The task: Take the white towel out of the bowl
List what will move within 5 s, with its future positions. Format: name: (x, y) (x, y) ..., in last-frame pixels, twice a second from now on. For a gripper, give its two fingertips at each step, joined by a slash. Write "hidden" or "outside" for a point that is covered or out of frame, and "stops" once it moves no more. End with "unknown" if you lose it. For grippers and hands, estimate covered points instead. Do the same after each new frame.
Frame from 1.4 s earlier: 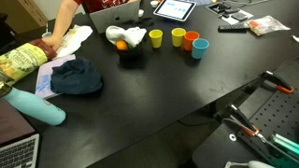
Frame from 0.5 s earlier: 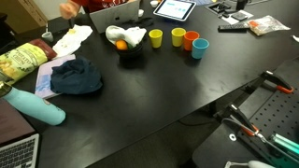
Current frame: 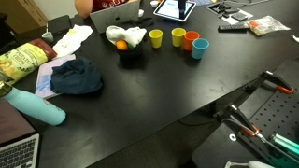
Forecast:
white towel: (126, 35) (126, 35) (126, 35) (126, 35) (125, 35) (136, 29) (151, 23) (177, 29) (177, 49) (153, 58) (159, 73)
gripper: (184, 11)/(183, 18) (144, 12)/(145, 20) (129, 28)/(133, 38) (130, 31)/(135, 40) (131, 34)/(134, 37) (142, 29)/(143, 30) (159, 11)/(161, 12) (185, 16)/(186, 17) (181, 39)/(182, 40) (155, 47)/(159, 48) (149, 46)/(161, 49)

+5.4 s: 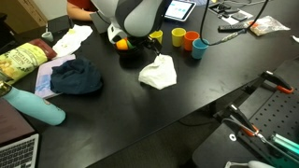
white towel: (159, 73) (159, 73) (159, 73) (159, 72) (159, 72) (160, 69) (164, 68) (167, 74) (167, 80) (160, 87) (150, 78)
gripper: (143, 50)/(158, 54) (145, 61)/(160, 64) (141, 59)/(155, 66) (144, 63)/(153, 68) (149, 66)/(151, 67) (156, 58)/(156, 58) (170, 53)/(171, 53) (172, 71)/(173, 71) (170, 77)/(171, 77) (153, 85)/(154, 85) (133, 79)/(134, 79)

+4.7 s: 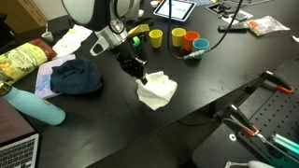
white towel: (156, 90) (146, 72) (136, 53) (127, 36) (143, 47) (154, 68) stops
gripper: (146, 83)/(147, 83) (126, 77)/(126, 77) (114, 48)/(115, 48) (122, 8)/(123, 8) (145, 20)/(146, 21) (161, 39)/(166, 41) (157, 43)/(171, 48) (150, 50)/(166, 53) (148, 53)/(162, 51) (144, 60)/(157, 56) (139, 66)/(152, 61)

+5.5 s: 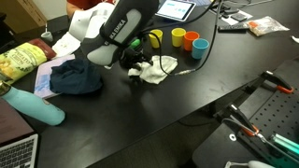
white towel: (155, 69) (155, 69) (155, 69) (155, 69) (155, 69) (155, 69) (155, 69) (155, 69) (157, 68) (160, 67) (161, 67)
gripper: (141, 69)/(152, 63) (146, 67)/(151, 65) (149, 60)/(151, 59) (159, 45)/(161, 45) (157, 51)/(160, 50) (144, 59)/(155, 56) (139, 63)/(152, 59) (145, 66)/(153, 64) (152, 65)/(153, 65) (166, 61)/(168, 60) (174, 62)/(175, 61)

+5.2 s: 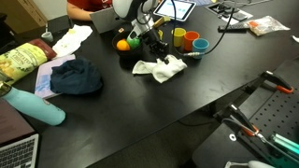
gripper: (167, 64)/(169, 63) (157, 53)/(158, 54) (171, 56)/(172, 56) (181, 65)/(186, 67) (174, 59)/(186, 67) (164, 52)/(177, 61) (163, 63)/(176, 69) (164, 63)/(176, 68) (163, 60)/(174, 64) (159, 57)/(169, 62) (157, 50)/(164, 58)

